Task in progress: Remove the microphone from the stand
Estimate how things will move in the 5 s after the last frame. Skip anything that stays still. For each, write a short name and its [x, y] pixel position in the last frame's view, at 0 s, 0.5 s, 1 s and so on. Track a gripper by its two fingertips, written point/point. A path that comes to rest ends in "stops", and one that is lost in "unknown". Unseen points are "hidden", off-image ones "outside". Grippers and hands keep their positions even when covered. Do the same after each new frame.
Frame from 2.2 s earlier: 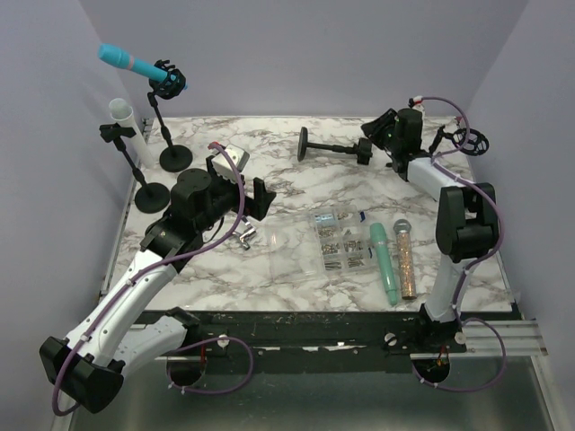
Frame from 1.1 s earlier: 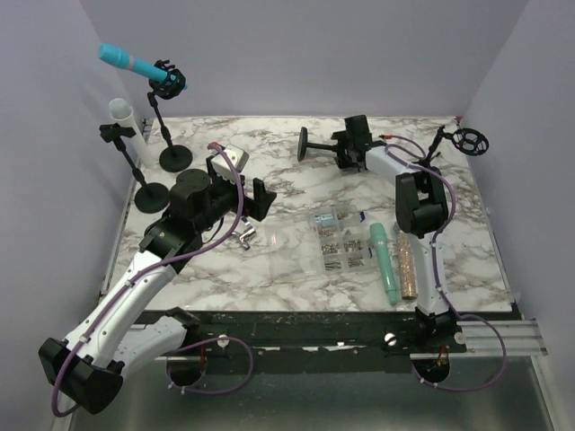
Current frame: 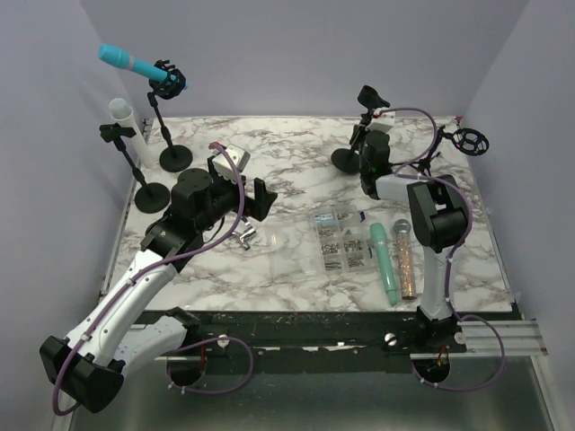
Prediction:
black round-base stand with cup holder: [358, 134] [370, 136] [373, 140] stops
black round-base stand with spring clip: [137, 172] [137, 172] [137, 172] [137, 172] [137, 172] [137, 172] [137, 172] [137, 172] [152, 207] [160, 226] [162, 229]
robot's left gripper: [249, 178]/[277, 194] [251, 180]/[279, 195] [253, 181]/[281, 196] [251, 180]/[279, 194] [193, 159]/[228, 160] [108, 112]/[145, 96] [110, 112]/[143, 102] [113, 117]/[131, 112] [126, 156]/[146, 150] [145, 179]/[164, 172] [146, 184]/[183, 172]
robot's right gripper: [358, 125]/[365, 127] [368, 129]/[378, 130] [363, 136]/[392, 142] [358, 168]/[386, 174] [344, 165]/[370, 167] [342, 166]/[368, 168] [342, 166]/[368, 168] [342, 167]/[368, 169] [332, 171]/[358, 172] [273, 201]/[297, 188] [220, 203]/[239, 188]

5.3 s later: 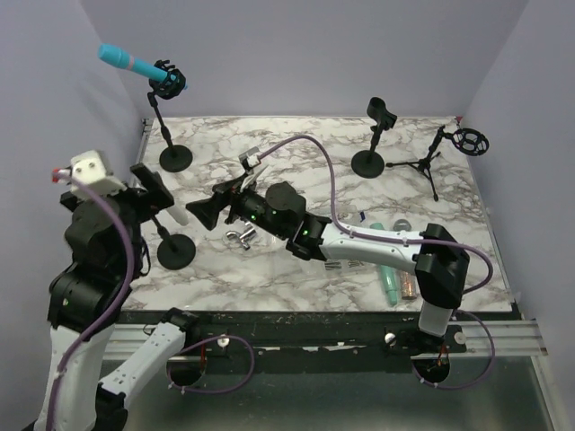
white microphone: [164, 197] [162, 195] [162, 193] [169, 197] [180, 197] [192, 197] [198, 192] [200, 183] [212, 174] [237, 165] [262, 161]
black round-base stand with spring clip: [163, 231] [163, 231] [163, 231] [164, 234] [171, 237] [177, 239] [181, 242] [183, 246] [184, 249] [184, 255] [184, 258]
robot's left gripper: [116, 188]/[158, 172] [62, 230]/[104, 212] [77, 246]/[118, 230] [106, 243]/[146, 234] [150, 220]/[188, 217] [168, 198]/[206, 200] [175, 194]/[195, 196] [178, 202]/[182, 202] [174, 210]/[180, 211] [160, 222]/[178, 222] [153, 225]/[190, 225]
robot's right gripper: [187, 205]/[212, 188] [136, 200]/[171, 179] [141, 186]/[158, 175] [154, 190]/[167, 179] [184, 184]/[193, 174] [188, 187]/[195, 177] [187, 188]/[193, 178] [186, 178]/[193, 169] [205, 159]/[217, 153] [223, 155]/[237, 150] [253, 144]/[267, 141]

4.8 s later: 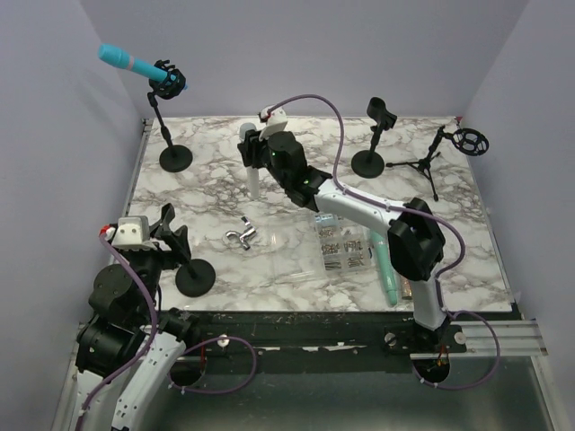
white microphone: [251, 161] [274, 162] [319, 165] stops
robot's left gripper: [156, 226]/[186, 225] [149, 226]/[187, 225] [136, 223]/[177, 221] [127, 224]/[169, 223] [134, 222]/[175, 223] [144, 222]/[184, 225] [135, 224]/[176, 227] [130, 226]/[172, 230] [131, 226]/[173, 230] [131, 229]/[172, 233] [134, 233]/[174, 235]
robot's right gripper: [241, 145]/[254, 141] [263, 141]/[276, 139] [305, 147]/[317, 144] [309, 156]/[321, 154] [303, 158]/[323, 154] [299, 152]/[326, 149] [242, 149]/[261, 156] [185, 196]/[198, 202] [167, 201]/[182, 205] [155, 225]/[172, 225] [170, 243]/[189, 243]

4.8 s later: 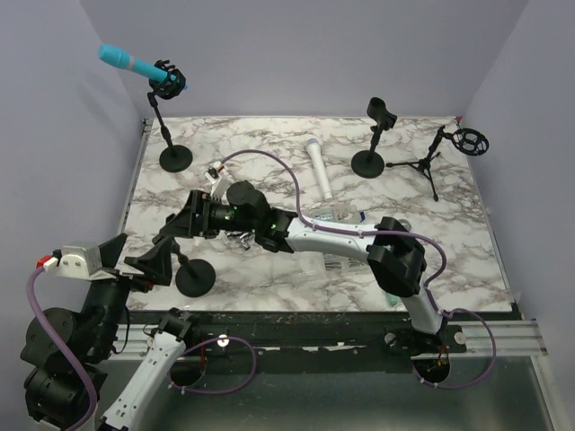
blue microphone: [140, 66] [140, 66] [140, 66] [140, 66] [140, 66] [140, 66] [140, 66] [135, 60] [119, 36] [166, 52] [249, 110]
robot's left gripper: [129, 233]/[170, 236] [142, 230]/[181, 232] [145, 222]/[183, 223] [171, 205]/[207, 206] [187, 167]/[220, 159] [134, 101]/[157, 80] [125, 72]/[146, 51] [135, 69]/[142, 61] [105, 35]/[113, 29] [155, 36]/[167, 33] [266, 139]/[273, 137]
robot's right gripper: [162, 234]/[180, 234] [168, 243]/[188, 241] [161, 233]/[181, 226] [223, 223]/[245, 215] [271, 226]/[297, 212] [281, 239]/[305, 225] [288, 230]/[313, 217] [295, 223]/[321, 211] [297, 217]/[324, 206] [309, 214]/[334, 206] [341, 218]/[361, 214]

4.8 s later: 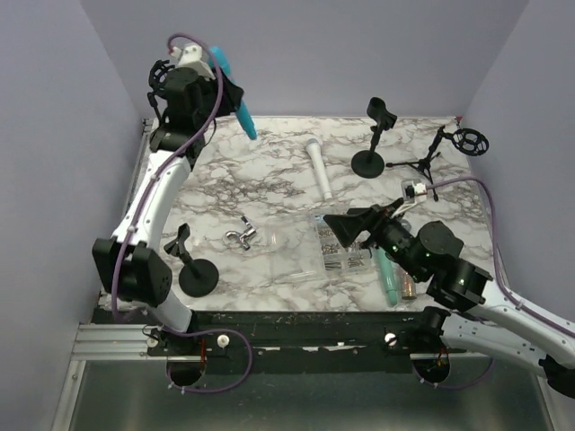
white microphone: [319, 168] [319, 168] [319, 168] [323, 168] [336, 168] [348, 168] stops
blue microphone: [232, 92] [270, 131] [297, 160] [310, 172] [323, 172] [336, 171] stops
robot's left gripper: [231, 91]/[240, 89] [286, 156]/[293, 154] [296, 158]/[303, 156] [296, 164]/[310, 158] [296, 161]/[312, 155] [284, 136]/[301, 130] [210, 114]/[226, 105] [165, 114]/[173, 97] [149, 113]/[153, 93] [148, 114]/[150, 98] [144, 108]/[147, 91]
robot's right gripper: [327, 214]/[349, 208] [346, 220]/[366, 217] [347, 222]/[368, 220] [354, 223]/[375, 221] [354, 224]/[376, 223] [348, 225]/[371, 225] [342, 225]/[365, 225] [339, 224]/[362, 224] [334, 226]/[359, 225] [331, 225]/[357, 224] [330, 224]/[356, 222]

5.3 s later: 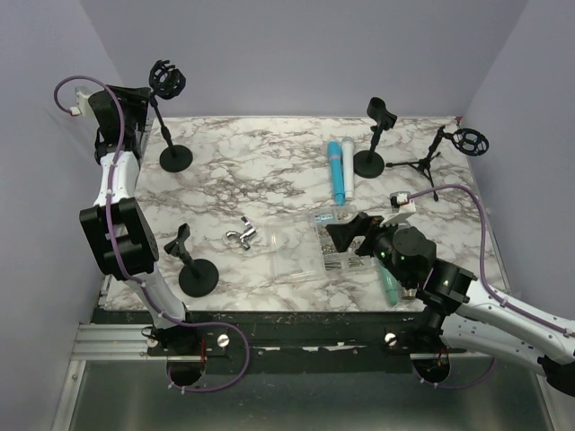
black round-base stand with shock mount: [165, 119] [165, 120] [166, 120] [166, 121] [167, 122] [168, 126] [169, 126] [170, 128] [171, 132] [173, 132] [175, 128]
robot's left gripper: [143, 106]/[145, 89] [145, 110]/[147, 94] [146, 113]/[148, 98] [145, 115]/[148, 101] [142, 113]/[147, 100] [143, 121]/[151, 109] [143, 121]/[153, 110] [140, 119]/[153, 109] [145, 131]/[160, 121] [142, 134]/[160, 124] [147, 139]/[169, 129]

